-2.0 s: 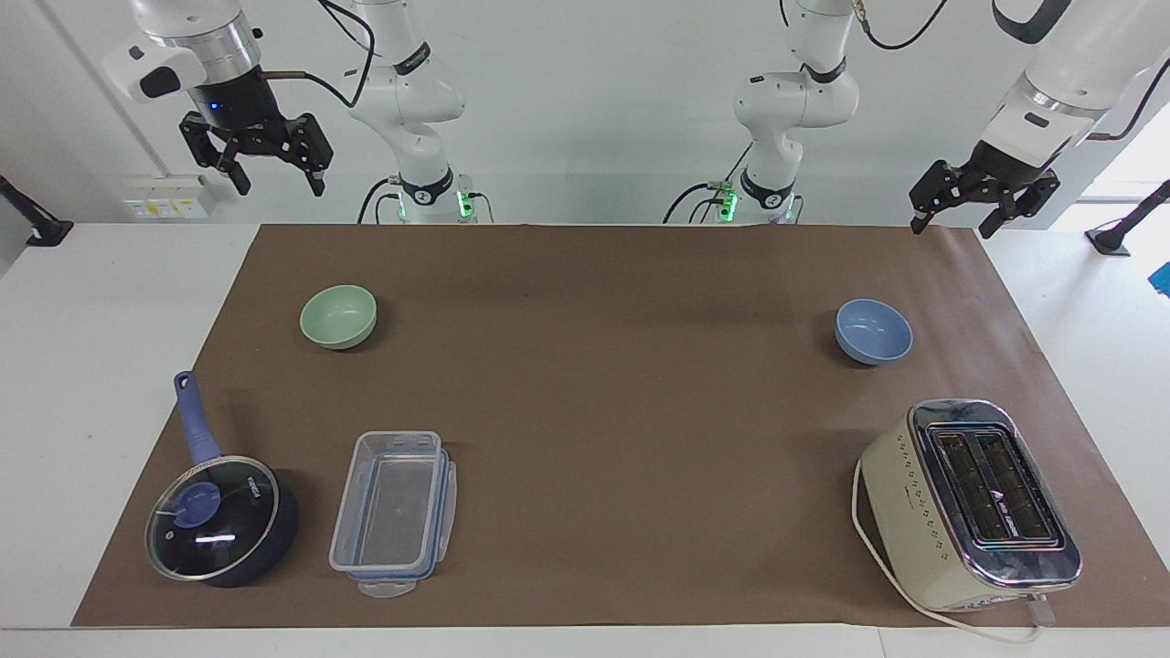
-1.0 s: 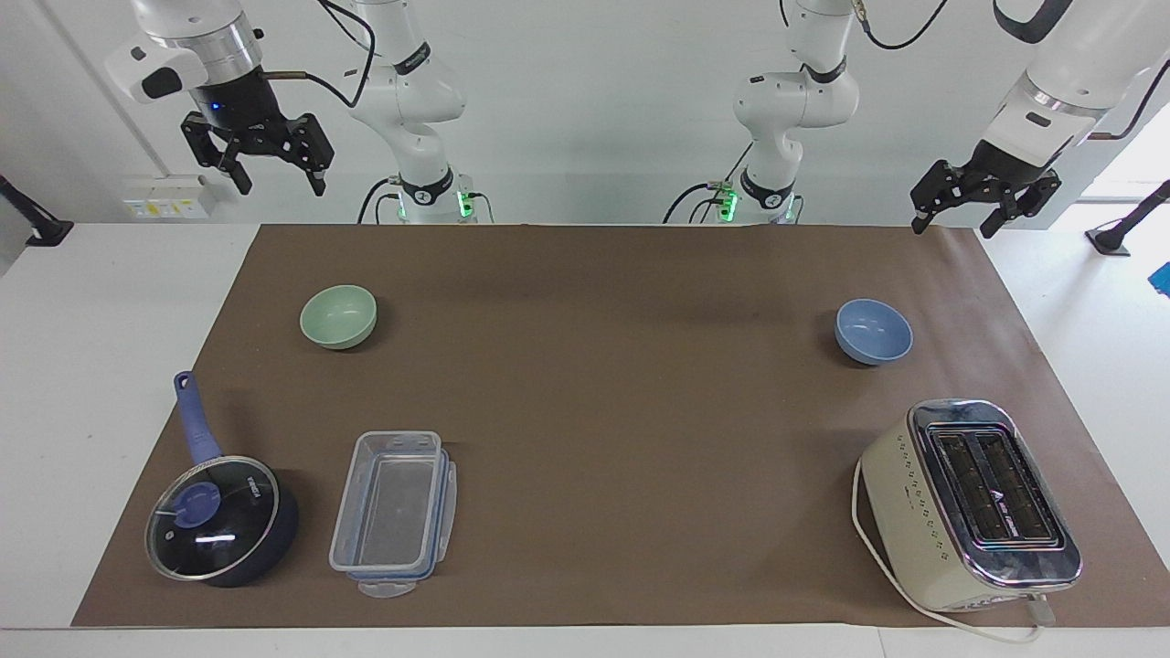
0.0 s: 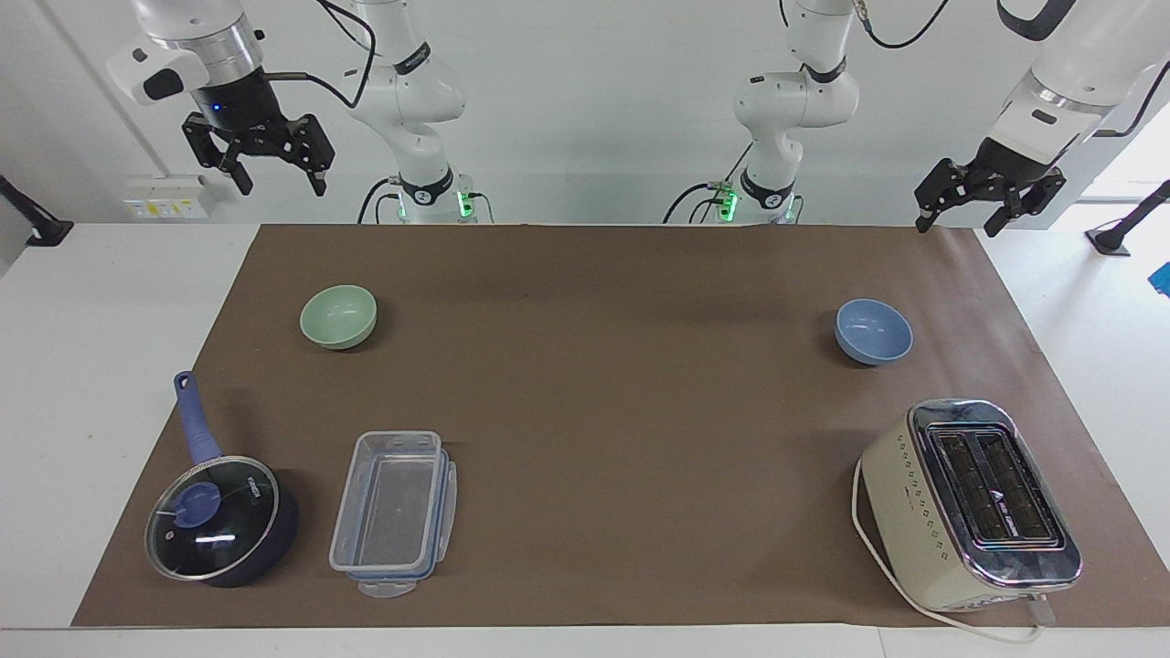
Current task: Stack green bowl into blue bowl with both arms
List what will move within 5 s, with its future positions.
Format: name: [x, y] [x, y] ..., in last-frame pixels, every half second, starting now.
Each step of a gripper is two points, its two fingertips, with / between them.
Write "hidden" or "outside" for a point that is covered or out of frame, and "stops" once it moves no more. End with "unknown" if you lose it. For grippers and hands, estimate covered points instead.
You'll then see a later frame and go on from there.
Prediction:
blue bowl: [874, 331] [874, 331] [874, 331] [874, 331] [874, 331] [874, 331] [874, 331] [874, 331] [871, 325] [859, 312] [797, 310]
robot's left gripper: [925, 228]/[988, 231] [933, 233]/[997, 236] [944, 236]/[1007, 238] [927, 261]/[987, 263] [918, 285]/[969, 295] [904, 316]/[946, 328] [898, 330]/[939, 342] [889, 337]/[928, 347] [902, 340]/[909, 342] [891, 325]/[892, 326] [830, 320]/[832, 321]

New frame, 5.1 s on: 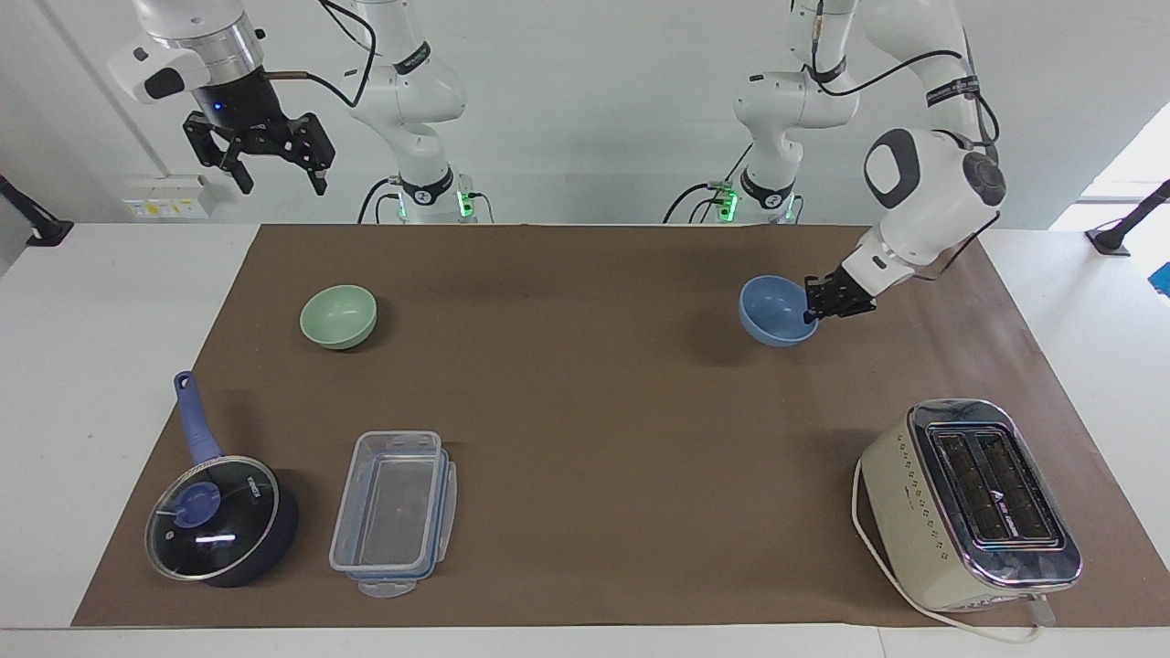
blue bowl: [777, 311] [661, 318] [581, 310] stops
green bowl: [338, 316] [338, 316] [338, 316] [338, 316] [338, 316] [338, 316] [338, 316] [329, 308] [381, 299] [461, 288] [566, 287]
robot's left gripper: [804, 322]/[806, 322] [658, 325]/[660, 326] [606, 316]/[615, 318] [605, 317]/[650, 325] [744, 308]/[798, 315] [897, 270]/[960, 277] [918, 256]/[986, 263] [907, 252]/[974, 260] stops
robot's right gripper: [251, 189]/[320, 191] [252, 190]/[320, 192] [241, 204]/[306, 208] [252, 257]/[311, 260] [265, 301]/[318, 297] [274, 314]/[322, 309] [298, 320]/[318, 318] [284, 304]/[286, 304] [300, 294]/[302, 293] [417, 297]/[419, 296] [533, 293]/[535, 293]

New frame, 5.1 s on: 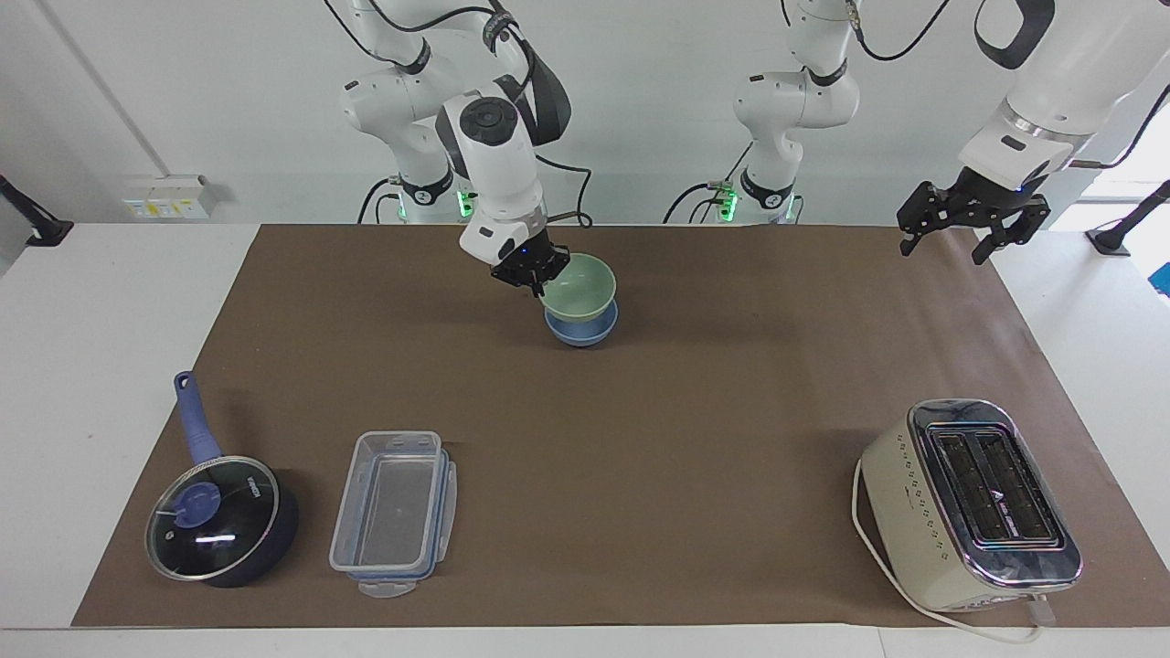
robot's right gripper: [537, 294]/[539, 293] [539, 298]/[541, 298] [548, 304]/[550, 304] [548, 307]/[550, 307] [546, 307]/[550, 307] [541, 309]/[557, 306] [460, 309]/[515, 306] [356, 270]/[416, 274] [257, 231]/[321, 233] [239, 206]/[308, 208] [245, 192]/[313, 193]

